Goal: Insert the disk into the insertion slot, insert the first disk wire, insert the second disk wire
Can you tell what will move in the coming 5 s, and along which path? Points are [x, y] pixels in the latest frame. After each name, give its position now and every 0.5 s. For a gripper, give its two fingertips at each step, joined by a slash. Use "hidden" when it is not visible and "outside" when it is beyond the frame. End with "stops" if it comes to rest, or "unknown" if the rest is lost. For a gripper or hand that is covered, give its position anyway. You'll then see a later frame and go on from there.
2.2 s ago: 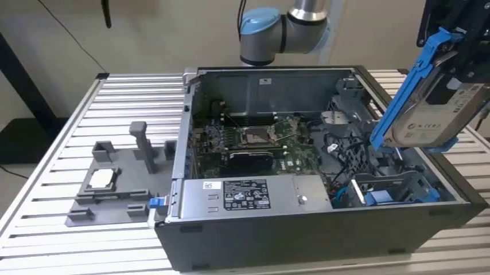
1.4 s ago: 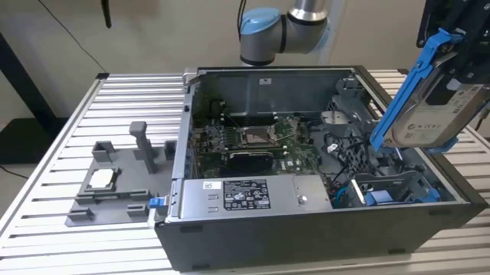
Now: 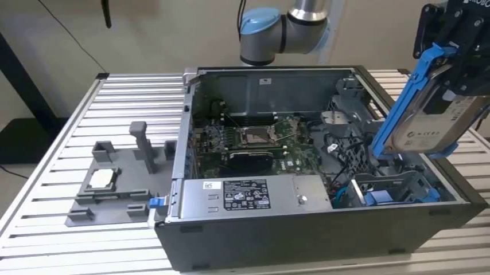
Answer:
hard disk in blue caddy: [439, 108] [435, 112] [432, 116] [430, 120] [427, 123] [425, 126] [425, 126] [425, 126] [425, 126] [424, 127] [423, 132]
gripper: [419, 101]/[430, 112] [416, 105]/[427, 116] [413, 109]/[424, 121] [411, 113]/[421, 125] [408, 117]/[418, 128] [407, 119]/[417, 130] [407, 119]/[417, 131] [407, 119]/[416, 130] [406, 119]/[416, 130] [405, 121]/[415, 133] [404, 126]/[413, 137]

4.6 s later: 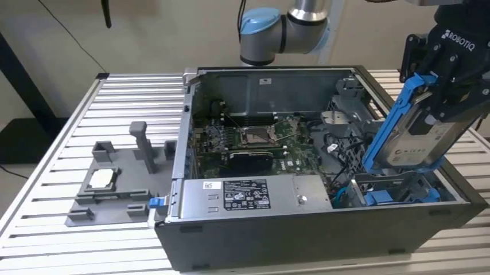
hard disk in blue caddy: [424, 128] [422, 133] [421, 137] [418, 142] [416, 146] [413, 150] [410, 154] [407, 158] [404, 162] [401, 167] [399, 170]
gripper: [405, 122]/[414, 133] [403, 127]/[413, 138] [403, 132]/[413, 144] [401, 136]/[410, 148] [399, 139]/[408, 151] [396, 142]/[405, 154] [393, 147]/[402, 159] [391, 151]/[399, 163] [388, 155]/[396, 167] [385, 160]/[392, 172] [384, 162]/[391, 174]

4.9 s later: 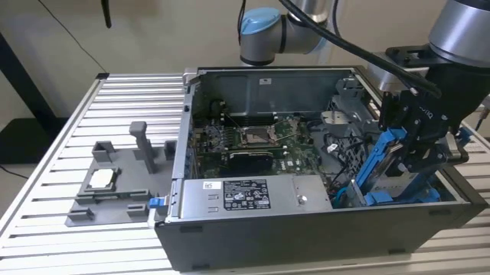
hard disk in blue caddy: [399, 170] [394, 179] [385, 196] stops
gripper: [384, 162]/[391, 174] [383, 161]/[392, 174] [383, 156]/[395, 175] [386, 151]/[399, 170] [389, 146]/[402, 165] [391, 145]/[405, 164] [394, 143]/[407, 162] [396, 140]/[409, 159] [401, 139]/[416, 158] stops

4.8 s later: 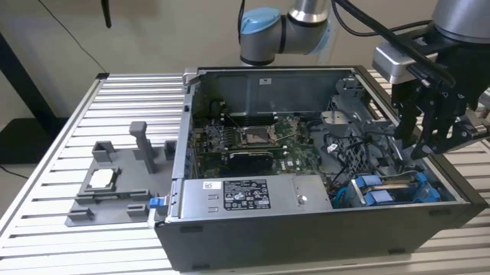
gripper: [400, 137]/[416, 155] [399, 136]/[416, 154] [399, 135]/[416, 153] [399, 134]/[416, 152] [397, 133]/[415, 150] [400, 136]/[410, 146] [403, 139]/[408, 143] [403, 139]/[408, 143] [404, 141]/[408, 146] [406, 146]/[410, 151] [409, 151]/[413, 155]

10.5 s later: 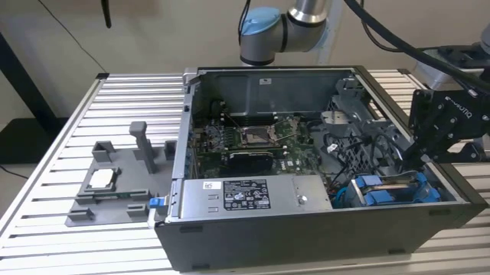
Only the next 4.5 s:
gripper: [408, 160]/[412, 165] [409, 161]/[412, 166] [408, 164]/[411, 169] [406, 166]/[409, 171] [404, 168]/[408, 172] [404, 169]/[407, 174] [403, 170]/[406, 174] stops

